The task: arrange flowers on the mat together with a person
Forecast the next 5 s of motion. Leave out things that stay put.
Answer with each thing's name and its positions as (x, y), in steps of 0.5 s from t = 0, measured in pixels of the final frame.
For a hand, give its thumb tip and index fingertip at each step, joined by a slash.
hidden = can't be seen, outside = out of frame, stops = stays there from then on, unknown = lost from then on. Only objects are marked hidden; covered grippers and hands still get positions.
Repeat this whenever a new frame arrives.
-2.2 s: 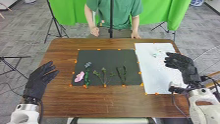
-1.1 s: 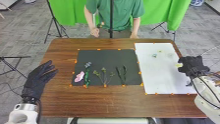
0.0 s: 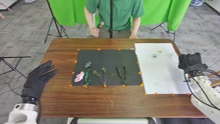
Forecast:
yellow flower: (179, 64) (138, 60) (104, 66) (97, 70) stops
right robot hand: (179, 67)/(179, 62) (142, 63)/(139, 58) (107, 67)/(104, 63) (99, 71)/(95, 67) (99, 71)/(94, 67) (101, 69)/(95, 63) (102, 67)/(96, 60) (112, 65)/(108, 58) (149, 67)/(149, 58) (166, 69)/(168, 58) (166, 71)/(168, 60)
human hand on the left: (99, 34)/(98, 37) (99, 34)/(98, 37) (99, 34)/(98, 37) (99, 34)/(98, 37) (99, 34)/(98, 37) (99, 34)/(98, 37) (99, 34)/(98, 37) (99, 34)/(98, 37) (99, 34)/(98, 37) (104, 35)/(103, 38) (130, 43)/(130, 47)

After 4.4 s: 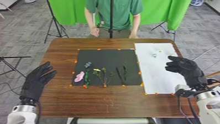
light blue flower: (155, 55) (155, 55) (155, 55) (152, 55) (114, 66) (109, 69) stops
right robot hand: (166, 69)/(168, 57) (166, 70)/(168, 59) (166, 72)/(168, 62) (164, 72)/(166, 62) (163, 72)/(165, 62) (163, 72)/(165, 61) (162, 72)/(165, 61) (160, 72)/(161, 62) (161, 67)/(159, 56) (163, 62)/(161, 52) (165, 60)/(164, 52)
human hand on the left: (99, 34)/(98, 37) (125, 41)/(125, 45) (151, 49)/(152, 54) (151, 53)/(152, 55) (114, 65)/(112, 67) (109, 60)/(105, 63) (100, 36)/(97, 39) (101, 27)/(100, 30) (104, 28)/(104, 31) stops

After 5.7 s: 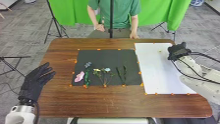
white flower: (170, 54) (170, 54) (161, 49) (142, 50) (122, 59) (120, 63) stops
right robot hand: (169, 58)/(169, 52) (170, 58)/(170, 52) (162, 53)/(161, 47) (143, 53)/(141, 47) (124, 60)/(120, 56) (122, 63)/(118, 59) (123, 63)/(119, 58) (124, 64)/(119, 57) (120, 66)/(112, 60) (139, 63)/(142, 51) (159, 72)/(164, 60)
human hand on the left: (104, 28)/(103, 31) (104, 28)/(103, 31) (104, 28)/(103, 31) (104, 28)/(103, 31) (104, 28)/(103, 31) (104, 28)/(103, 31) (104, 28)/(103, 31) (104, 28)/(103, 31) (104, 28)/(103, 31) (108, 28)/(107, 32) (110, 28)/(108, 32)

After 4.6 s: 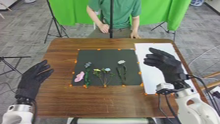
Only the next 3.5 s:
cream flower: hidden (160, 51) (159, 53) (153, 57) (130, 71) stops
right robot hand: (144, 62)/(150, 49) (163, 75)/(168, 63) (165, 77)/(169, 66) (163, 77)/(167, 65) (161, 76)/(165, 64) (161, 75)/(165, 64) (160, 75)/(163, 64) (159, 73)/(163, 61)
human hand on the left: (109, 28)/(108, 32) (110, 28)/(108, 32) (135, 40)/(133, 44) (154, 56)/(153, 59) (137, 65)/(135, 68) (156, 41)/(154, 45) (130, 19)/(129, 23) (103, 32)/(102, 35)
human hand on the right: (132, 38)/(136, 39) (133, 38)/(138, 38) (133, 38)/(139, 38) (134, 38)/(139, 39) (134, 38)/(139, 39) (134, 38)/(139, 39) (133, 38)/(138, 38) (128, 37)/(132, 38)

